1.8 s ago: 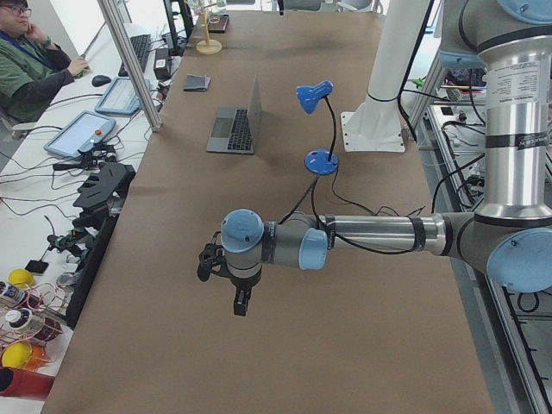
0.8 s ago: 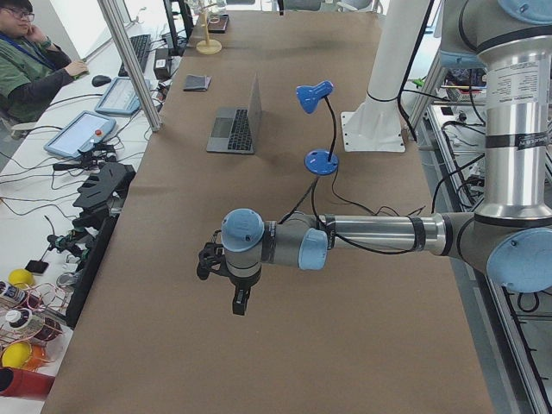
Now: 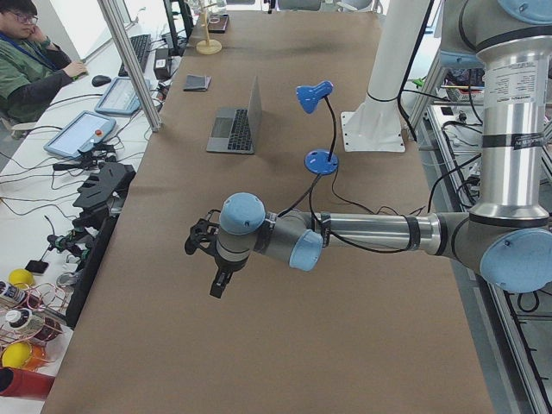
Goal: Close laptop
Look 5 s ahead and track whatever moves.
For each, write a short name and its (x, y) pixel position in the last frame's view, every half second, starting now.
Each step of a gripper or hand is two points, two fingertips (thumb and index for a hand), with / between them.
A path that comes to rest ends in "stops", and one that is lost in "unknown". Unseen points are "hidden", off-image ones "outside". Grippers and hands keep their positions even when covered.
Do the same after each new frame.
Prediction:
robot's left gripper: (218, 291)/(232, 262) (181, 272)/(202, 248) (186, 229)/(201, 210) (223, 181)/(223, 180) (251, 143)/(251, 143) (264, 121)/(264, 121) (263, 114)/(263, 114) (264, 114)/(264, 114) (262, 115)/(262, 115) (253, 115)/(253, 115) (242, 117)/(242, 117)
robot's right gripper: (271, 18)/(267, 9) (262, 17)/(256, 8) (261, 31)/(257, 24) (268, 46)/(268, 45) (276, 57)/(276, 57) (278, 68)/(278, 68) (271, 74)/(271, 74) (264, 78)/(264, 78) (258, 78)/(258, 78) (255, 78)/(255, 78) (250, 80)/(250, 80)

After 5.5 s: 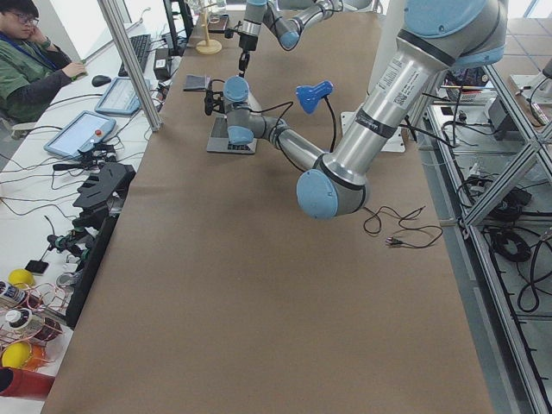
hand on the left: (33, 34)/(33, 26) (33, 34)/(33, 26) (33, 34)/(33, 26) (33, 34)/(33, 26) (33, 34)/(33, 26) (33, 34)/(33, 26) (31, 34)/(31, 25) (26, 33)/(25, 23) (20, 33)/(19, 20) (18, 33)/(14, 21) (17, 34)/(11, 23)
robot's left gripper: (231, 120)/(231, 120) (217, 126)/(217, 126) (209, 139)/(209, 139) (211, 140)/(211, 140) (213, 129)/(213, 129) (212, 154)/(215, 143) (200, 222)/(214, 201) (206, 293)/(224, 267) (226, 329)/(242, 298) (233, 321)/(237, 287) (234, 315)/(237, 282)
robot's right gripper: (241, 83)/(241, 83) (231, 90)/(231, 90) (223, 99)/(223, 99) (223, 100)/(223, 100) (221, 93)/(221, 93) (226, 68)/(227, 66) (246, 42)/(246, 35) (262, 25)/(261, 18) (273, 17)/(272, 10) stops

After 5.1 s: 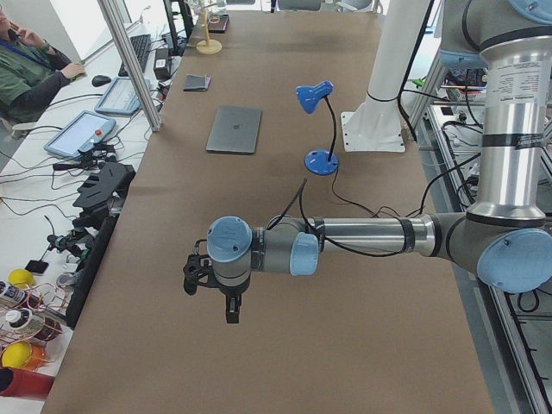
hand on the left: (17, 34)/(10, 23) (18, 36)/(11, 26) (19, 39)/(12, 29) (22, 44)/(16, 36) (30, 55)/(29, 55) (39, 67)/(43, 74) outside outside outside outside outside
robot's left gripper: (234, 314)/(237, 281) (234, 311)/(237, 279) (235, 307)/(238, 275) (235, 306)/(238, 274) (234, 302)/(237, 270) stops

